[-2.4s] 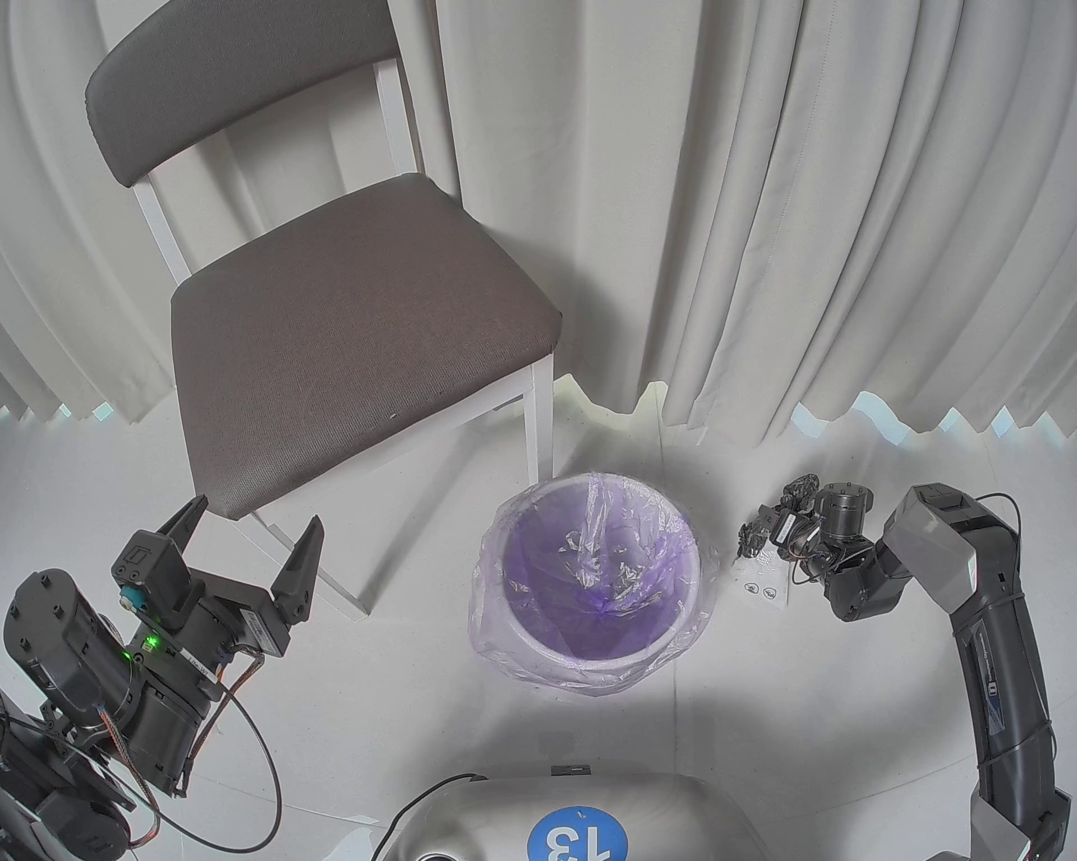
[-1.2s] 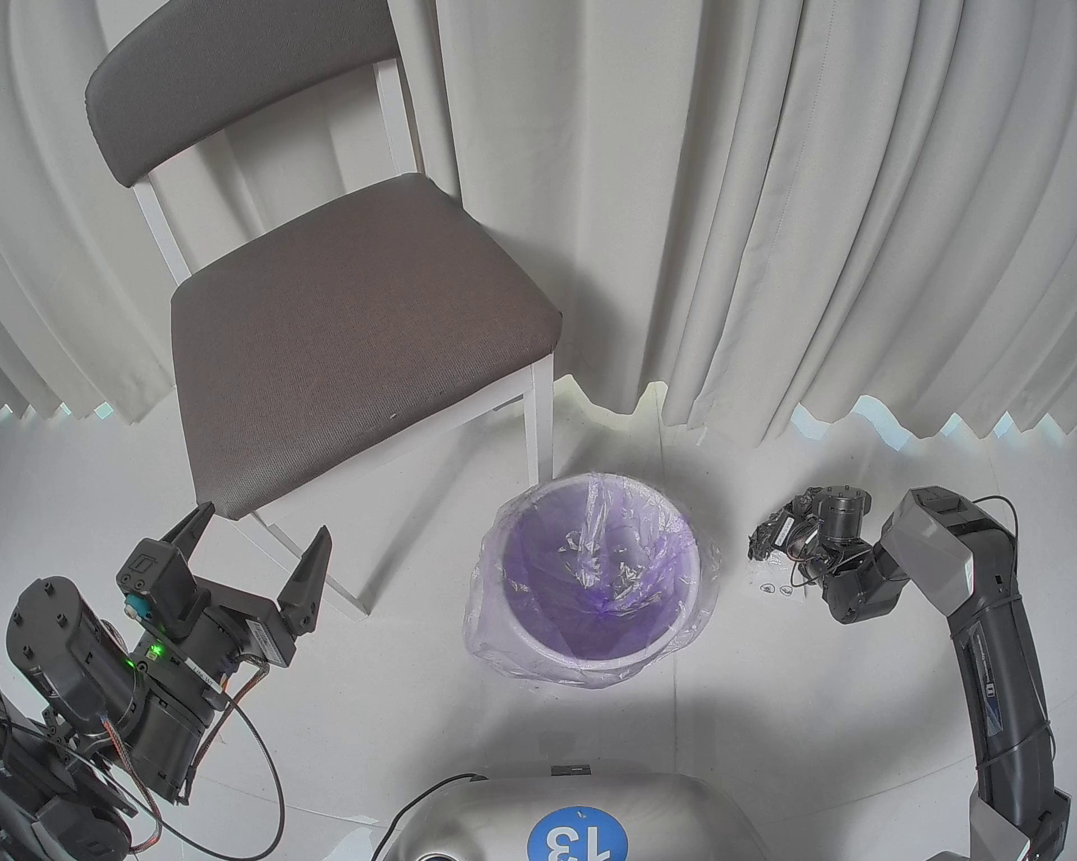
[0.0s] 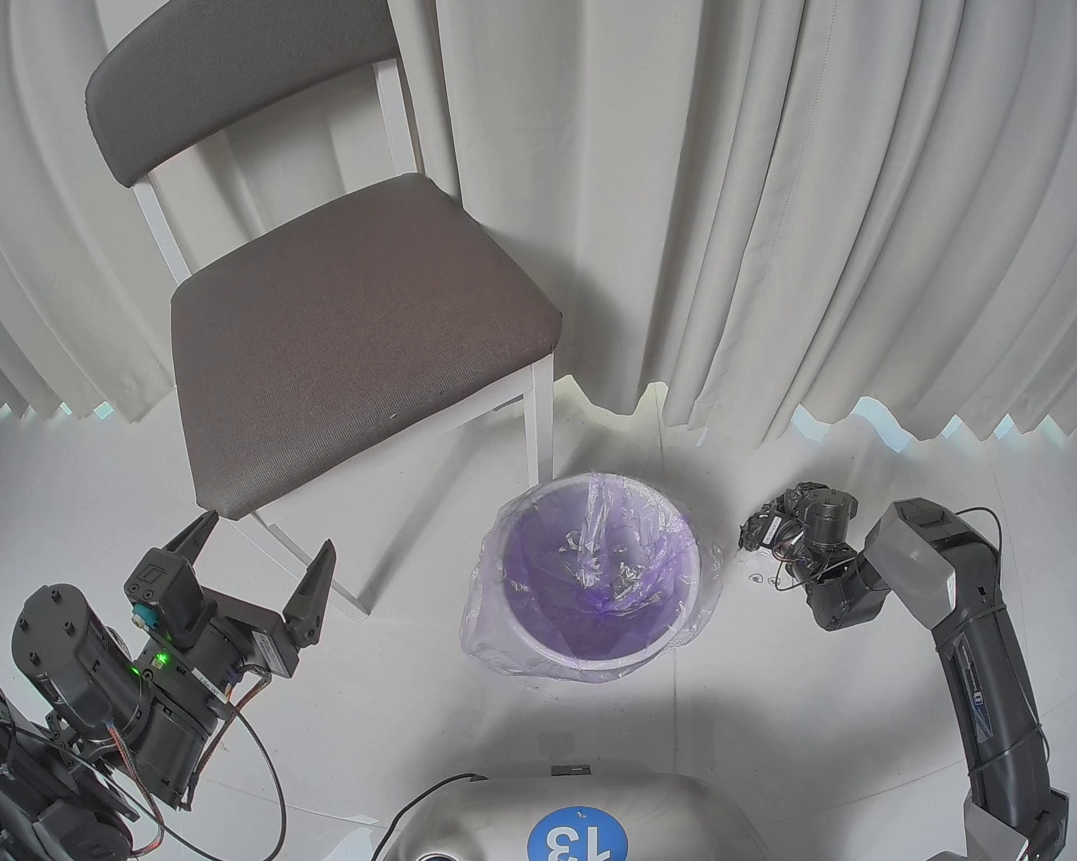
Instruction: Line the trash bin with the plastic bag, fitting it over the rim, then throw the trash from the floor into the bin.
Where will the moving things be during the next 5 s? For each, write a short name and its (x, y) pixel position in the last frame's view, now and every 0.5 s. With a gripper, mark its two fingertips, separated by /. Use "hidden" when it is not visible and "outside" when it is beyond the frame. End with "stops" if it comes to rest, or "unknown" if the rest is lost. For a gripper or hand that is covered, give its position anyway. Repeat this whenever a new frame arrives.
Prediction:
crumpled black plastic bag: (783, 516) (819, 491) (779, 435) (633, 489) (581, 530) (602, 530) (602, 534) (601, 557) (612, 521) (610, 508) (609, 506)
white printed tissue: (769, 563) (810, 541) (767, 497) (612, 560) (557, 590) (579, 582) (582, 580) (589, 594) (595, 574) (591, 567) (589, 566)
robot's right gripper: (782, 519)/(785, 520) (829, 482)/(832, 483) (764, 415)/(768, 415) (606, 514)/(610, 512) (569, 537)/(574, 536) (593, 534)/(597, 533) (590, 530)/(595, 529) (589, 564)/(593, 563) (600, 518)/(605, 517) (606, 489)/(610, 488) (593, 525)/(597, 523)

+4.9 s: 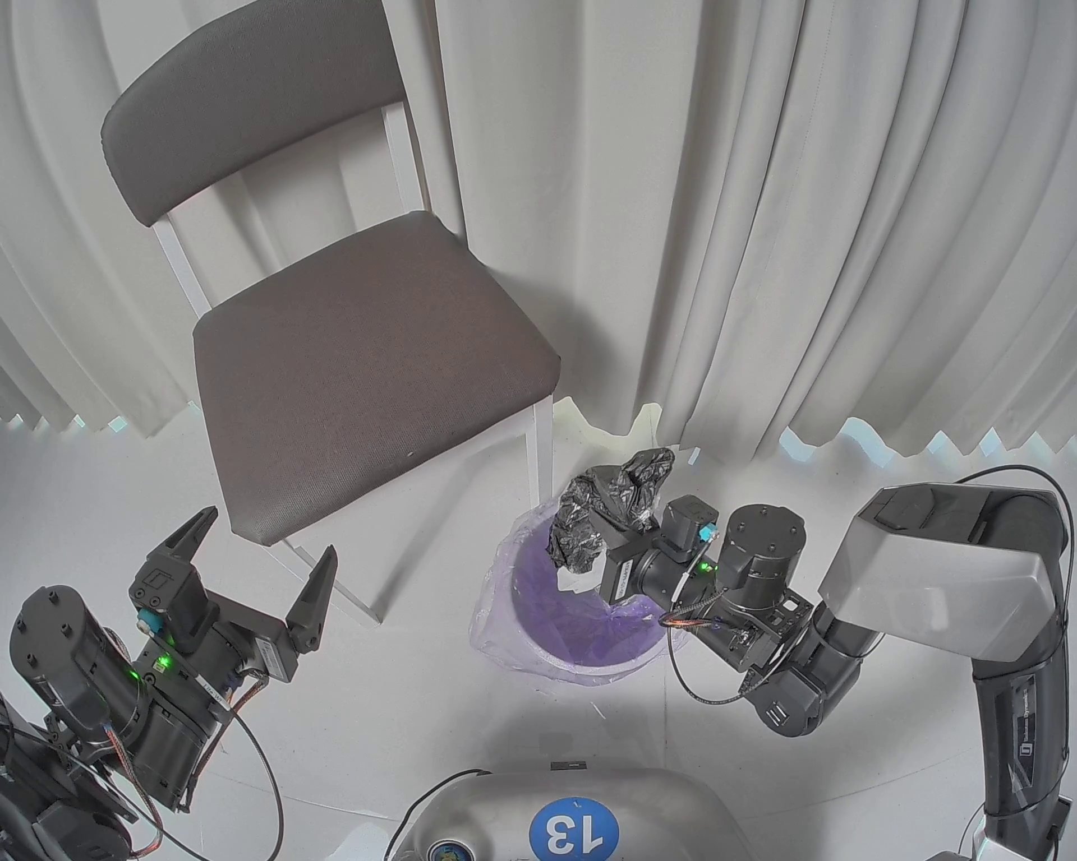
crumpled black plastic bag: (606, 504) (620, 510) (629, 508) (613, 512) (596, 525) (581, 547) (557, 579) stops
white printed tissue: (586, 565) (604, 571) (614, 568) (600, 571) (591, 579) (599, 584) (614, 585) stops
translucent purple bin liner: (594, 587) (594, 583) (598, 575) (601, 570) stops
robot's left gripper: (221, 518)/(333, 562) (226, 527)/(338, 572) (230, 534)/(341, 579) (232, 536)/(343, 582) (231, 534)/(342, 580) (229, 533)/(340, 579) (238, 544)/(347, 589) (323, 585)/(404, 659) (417, 606)/(465, 676) (467, 585)/(502, 648) (498, 583)/(499, 586)
robot's right gripper: (592, 518)/(596, 516) (609, 528)/(614, 526) (617, 514)/(622, 511) (596, 538)/(601, 535) (590, 516)/(594, 514) (566, 545)/(639, 507) (634, 538)/(706, 488) (738, 604)/(780, 527) (737, 613)/(772, 538) (750, 607)/(784, 533) (753, 608)/(787, 535)

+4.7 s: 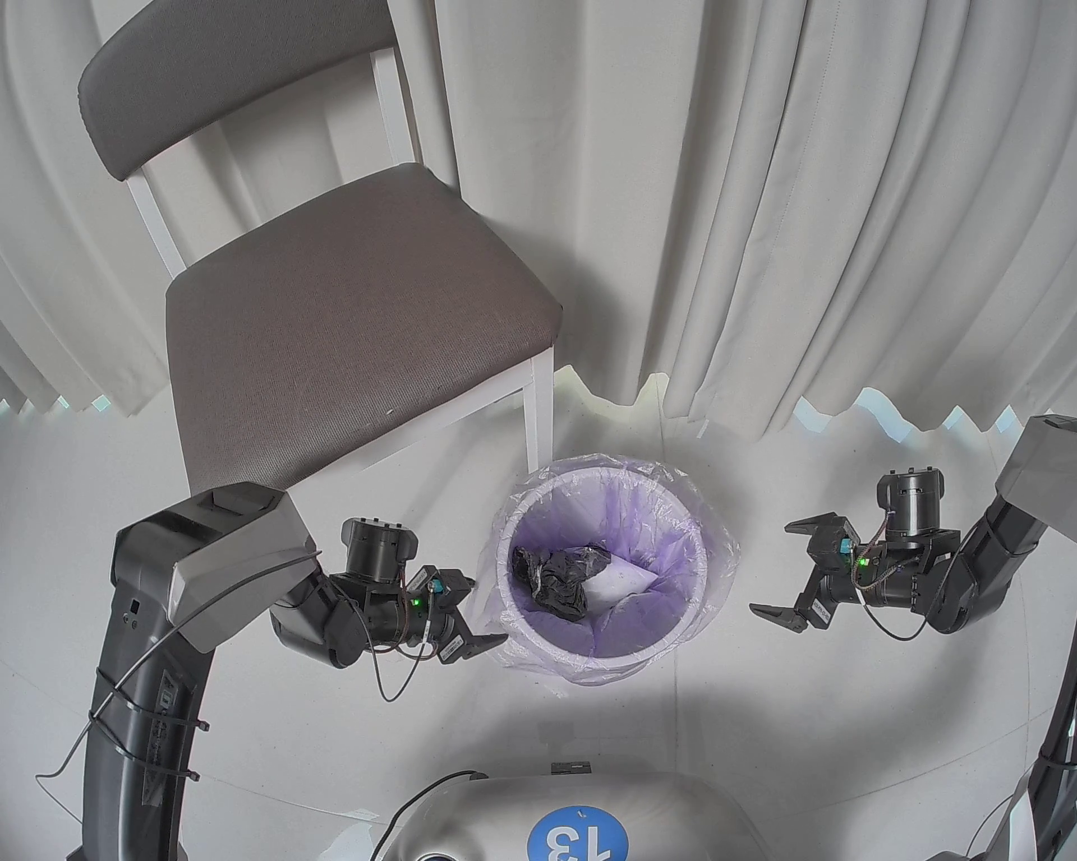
robot's left gripper: (480, 593)/(503, 635) (505, 559)/(507, 562) (505, 580)/(514, 596) (468, 564)/(500, 623) (461, 560)/(493, 619) (468, 565)/(499, 621) (462, 565)/(493, 623) (454, 579)/(487, 645) (462, 578)/(496, 657) (478, 542)/(519, 632) (463, 453)/(528, 542)
robot's right gripper: (753, 608)/(787, 535) (748, 612)/(781, 540) (717, 629)/(746, 556) (696, 620)/(721, 551) (706, 577)/(707, 574) (705, 593)/(706, 590) (699, 626)/(720, 566) (744, 624)/(768, 555) (779, 612)/(807, 533) (817, 561)/(852, 482) (838, 466)/(891, 407)

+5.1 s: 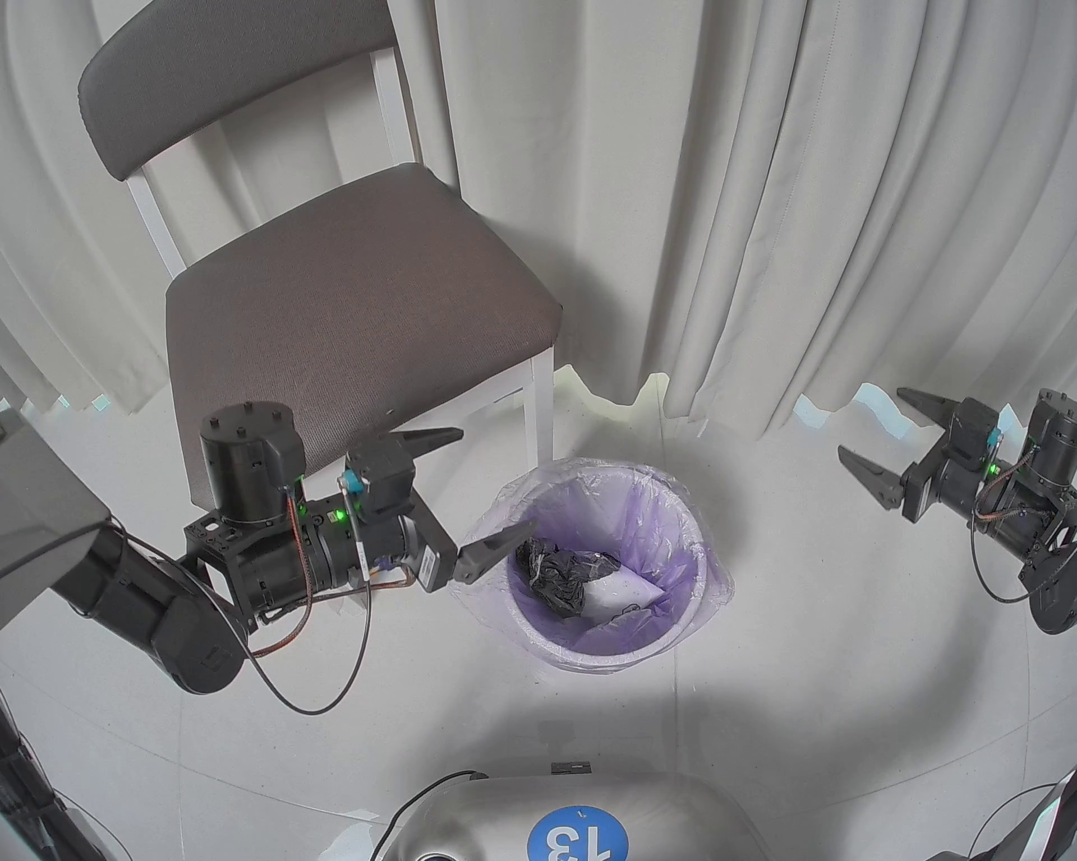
robot's left gripper: (461, 427)/(534, 513) (337, 250)/(447, 285) (158, 218)/(252, 218) outside/(20, 271) outside outside outside outside outside outside (41, 713)/(106, 739)
robot's right gripper: (847, 437)/(905, 387) (907, 295)/(974, 288) (932, 312)/(996, 309) (1010, 241)/(1067, 253) outside outside outside stops

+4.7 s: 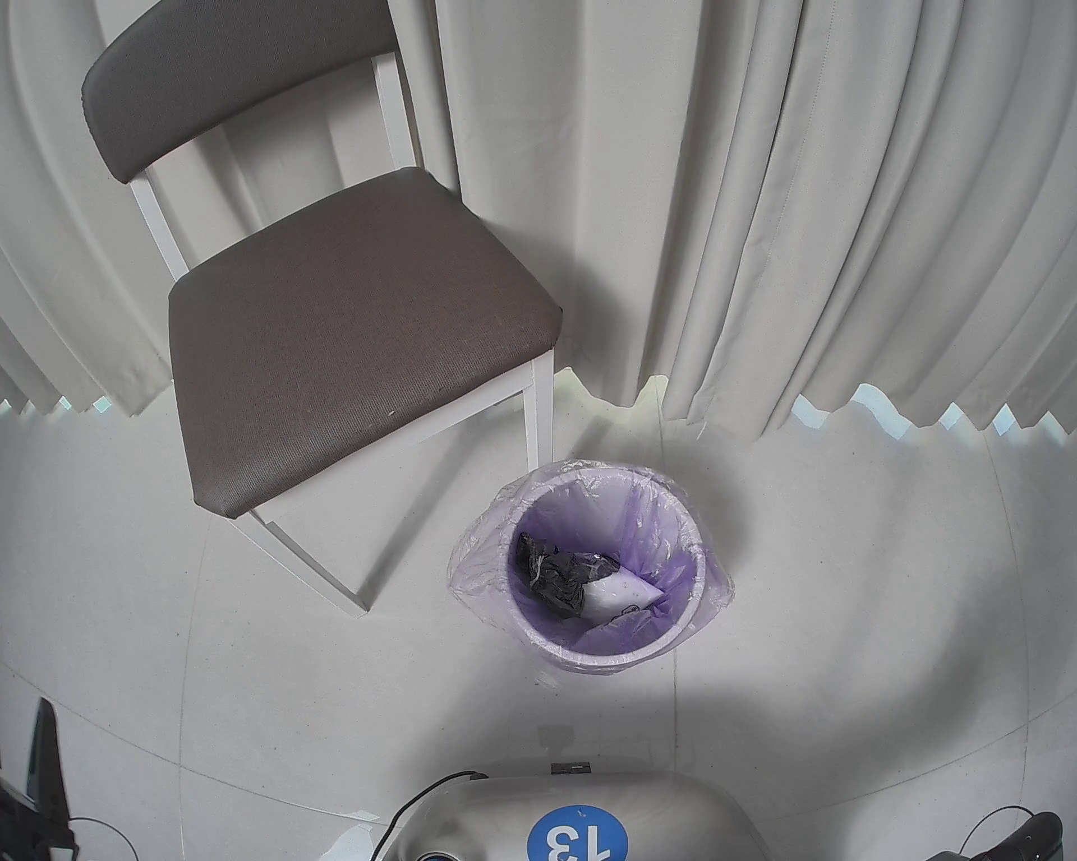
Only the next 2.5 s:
robot's left gripper: (11, 690)/(69, 715) (44, 713)/(115, 745) (59, 724)/(137, 764) stops
robot's right gripper: outside outside (1037, 718)/outside (999, 745)/(1065, 676) (1006, 732)/(1069, 681) (1009, 729)/(1067, 684)

